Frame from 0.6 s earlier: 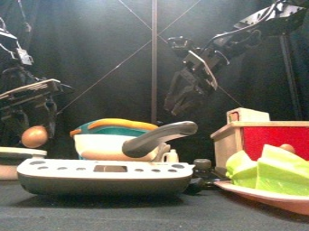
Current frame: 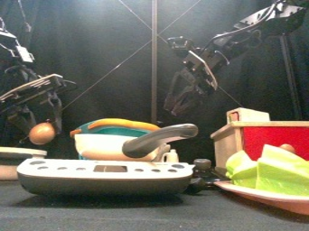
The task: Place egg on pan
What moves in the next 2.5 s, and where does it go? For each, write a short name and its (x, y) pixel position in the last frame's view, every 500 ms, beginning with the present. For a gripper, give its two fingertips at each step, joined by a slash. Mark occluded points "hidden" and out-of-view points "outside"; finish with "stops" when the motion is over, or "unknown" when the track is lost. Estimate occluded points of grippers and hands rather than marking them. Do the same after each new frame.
brown egg: (42, 134) (74, 108) (97, 108) (113, 109) (116, 115) (114, 119)
left gripper: (33, 133)/(58, 133) (67, 109)/(90, 103) (89, 108)/(114, 100) (104, 109)/(131, 100) (106, 113)/(134, 105) (105, 117)/(132, 109)
right gripper: (167, 111)/(174, 115) (168, 112)/(176, 117) (171, 115)/(178, 119) stops

